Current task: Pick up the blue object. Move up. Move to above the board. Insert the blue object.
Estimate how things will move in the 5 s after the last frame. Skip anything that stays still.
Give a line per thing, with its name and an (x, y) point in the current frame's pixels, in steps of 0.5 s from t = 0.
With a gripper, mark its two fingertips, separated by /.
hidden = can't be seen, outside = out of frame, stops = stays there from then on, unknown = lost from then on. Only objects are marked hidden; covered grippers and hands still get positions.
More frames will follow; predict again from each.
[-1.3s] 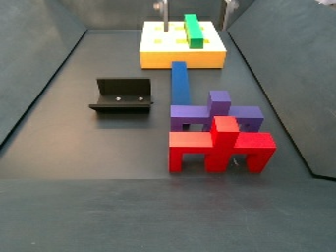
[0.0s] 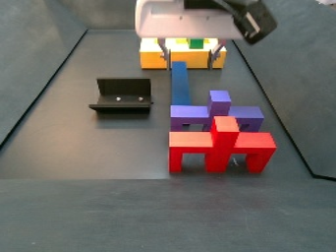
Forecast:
blue rectangular bar: (181, 92) (181, 92) (182, 92) (183, 93) (184, 92) (189, 92) (192, 92) (191, 91) (189, 88) (189, 79) (191, 58)
gripper: (169, 68)/(207, 69) (170, 82)/(205, 82) (172, 90)/(206, 90) (173, 92)/(207, 92) (172, 87)/(207, 87) (174, 88)/(208, 88) (183, 87)/(199, 88) (182, 86)/(198, 86) (180, 84)/(195, 84) (179, 83)/(194, 83) (179, 56)/(196, 57)

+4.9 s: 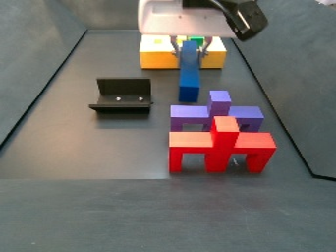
blue rectangular bar: (189, 72) (197, 4) hidden hidden hidden hidden hidden (169, 17) (170, 30) stops
gripper: (179, 64)/(196, 64) outside outside outside outside outside outside (162, 14)/(175, 14) (162, 27)/(174, 26) stops

